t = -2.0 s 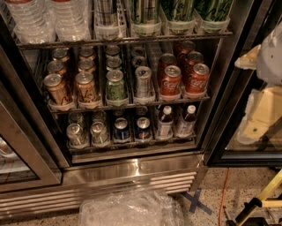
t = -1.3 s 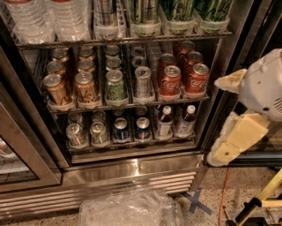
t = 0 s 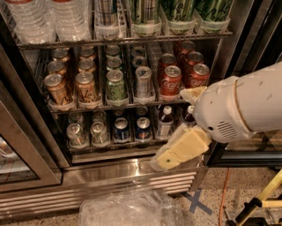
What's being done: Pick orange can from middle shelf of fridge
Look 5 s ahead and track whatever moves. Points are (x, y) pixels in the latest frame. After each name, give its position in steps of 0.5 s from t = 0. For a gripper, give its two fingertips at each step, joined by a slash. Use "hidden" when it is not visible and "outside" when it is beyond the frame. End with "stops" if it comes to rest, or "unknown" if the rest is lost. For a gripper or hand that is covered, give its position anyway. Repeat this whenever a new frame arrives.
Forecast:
robot gripper: (152, 166)/(180, 93) (118, 172)/(156, 104) (84, 178)/(132, 114) (63, 176)/(116, 111) (58, 170)/(114, 109) (52, 159)/(111, 106) (48, 147)/(107, 103) (47, 141)/(106, 102) (46, 136)/(105, 101) (44, 133)/(103, 100) (42, 133)/(101, 101)

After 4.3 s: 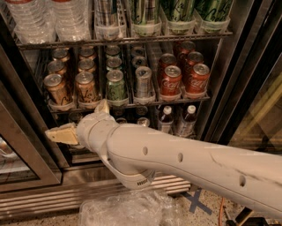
robot gripper: (46, 133)/(105, 100) (42, 133)/(101, 101) (42, 132)/(100, 101) (42, 129)/(100, 100) (44, 128)/(100, 99) (51, 121)/(95, 99) (53, 119)/(95, 98) (59, 114)/(100, 96) (63, 111)/(104, 93) (65, 106)/(105, 90) (63, 101)/(103, 88)

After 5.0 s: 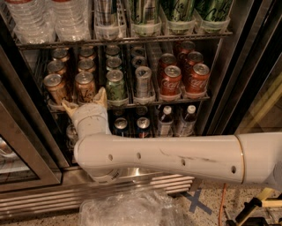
orange LaCroix can: (87, 88) (87, 88) (87, 88) (85, 87) (85, 87) (85, 87) (85, 87) (84, 83) (82, 81) (80, 80) (78, 82)
orange LaCroix can: (88, 74) (88, 74) (88, 74) (88, 74) (88, 74) (88, 74) (88, 74) (88, 75) (88, 78) (88, 81) (88, 84)
robot gripper: (63, 101)/(103, 88) (69, 96)/(100, 87) (68, 94)/(100, 84) (73, 91)/(98, 84) (73, 91)/(98, 85) (73, 91)/(98, 84) (73, 90)/(98, 83) (72, 88)/(97, 80) (70, 87)/(96, 78) (68, 88)/(94, 77) (66, 90)/(93, 78)

